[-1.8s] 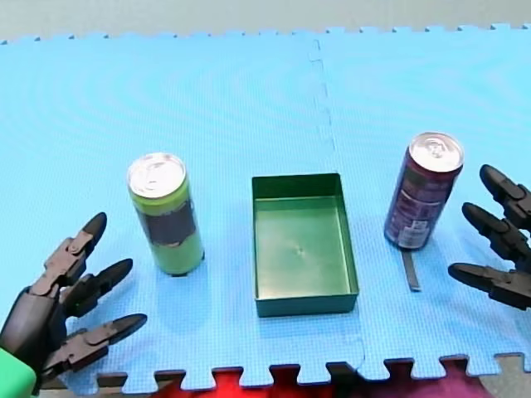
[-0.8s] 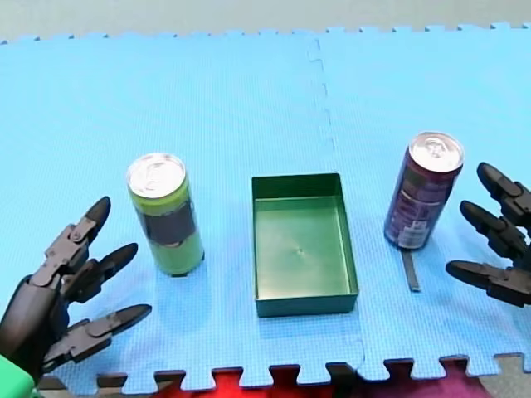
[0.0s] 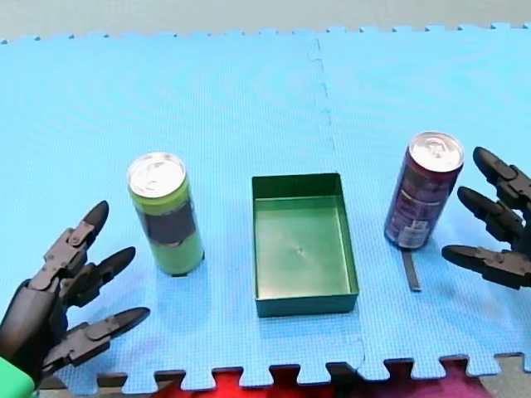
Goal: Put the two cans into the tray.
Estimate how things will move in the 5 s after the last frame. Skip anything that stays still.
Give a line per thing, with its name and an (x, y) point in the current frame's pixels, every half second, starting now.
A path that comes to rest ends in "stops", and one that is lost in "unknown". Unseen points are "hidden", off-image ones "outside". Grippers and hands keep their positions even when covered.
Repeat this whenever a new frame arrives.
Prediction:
robot's left hand: (138, 278) (136, 278) (137, 279) (137, 279) (136, 279) (135, 278) (131, 277) (129, 277) (127, 279) stops
robot's right hand: (456, 220) (453, 210) (442, 202) (431, 201) (425, 200) (417, 195) (417, 191) (418, 192) (417, 186) (415, 186) (408, 188)

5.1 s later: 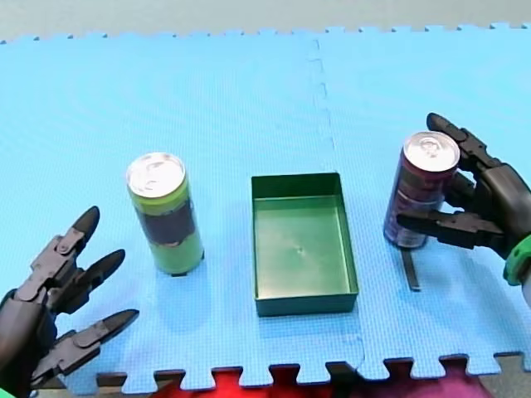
purple drink can: (420, 190) (421, 191) (421, 191) (422, 191) (422, 191) (422, 191) (421, 191) (417, 192) (426, 187) (427, 170) (426, 152)
robot's right hand: (407, 189) (406, 192) (405, 192) (406, 191) (406, 191) (404, 189) (400, 183) (393, 190) (394, 191) (399, 189) (391, 151)

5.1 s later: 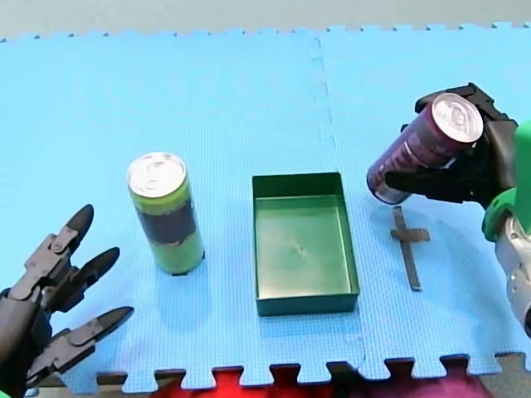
purple drink can: (425, 148) (432, 143) (435, 125) (426, 106) (402, 110) (371, 122) (344, 126) (321, 138) (319, 149) (325, 155) (330, 163)
robot's left hand: (121, 278) (124, 277) (131, 276) (130, 278) (130, 278) (133, 278) (133, 277) (134, 277) (133, 276) stops
robot's right hand: (392, 152) (398, 150) (401, 125) (392, 115) (362, 120) (331, 137) (309, 138) (287, 153) (287, 162) (296, 171) (304, 179)

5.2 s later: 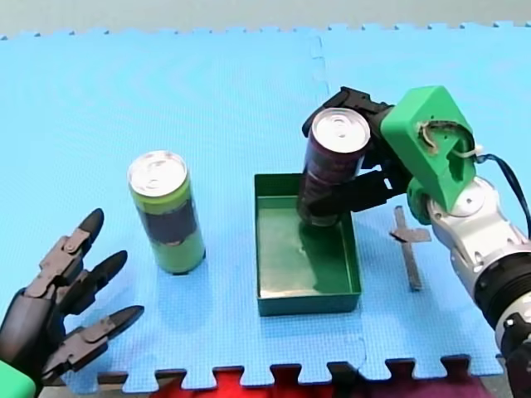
purple drink can: (332, 167) (332, 171) (333, 175) (330, 178) (325, 182) (321, 187) (320, 188) (320, 189) (317, 190) (311, 190) (309, 189)
robot's left hand: (130, 278) (131, 280) (131, 282) (134, 284) (136, 283) (137, 284) (137, 286) (134, 287) (131, 286) (128, 280) (127, 278)
robot's right hand: (305, 181) (307, 185) (309, 189) (305, 192) (300, 197) (297, 201) (296, 202) (296, 204) (295, 205) (300, 199) (300, 199)

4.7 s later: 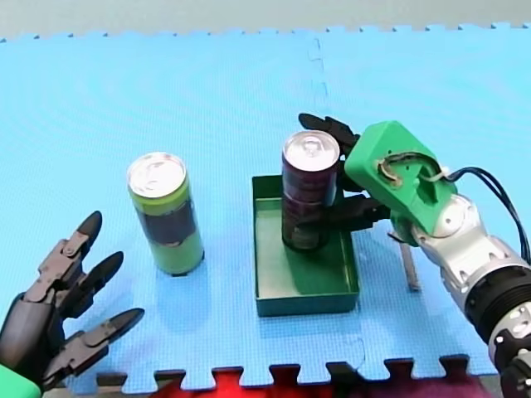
robot's left hand: (128, 278) (127, 279) (125, 280) (124, 281) (123, 281) (124, 283) (121, 285) (117, 282) (112, 276) (105, 258) (103, 240)
robot's right hand: (301, 199) (301, 200) (305, 197) (328, 192) (327, 193) (363, 181) (395, 174) (388, 205) (393, 210) (412, 195) (423, 198)

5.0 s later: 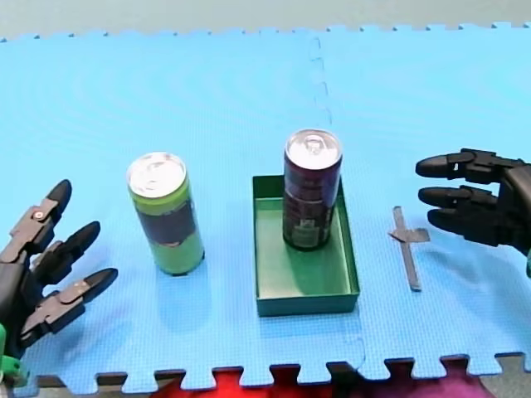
robot's left hand: (103, 240) (124, 225) (134, 224) (143, 232) (140, 235) (137, 235) (130, 234) (131, 232) (130, 233) (130, 228) (134, 232)

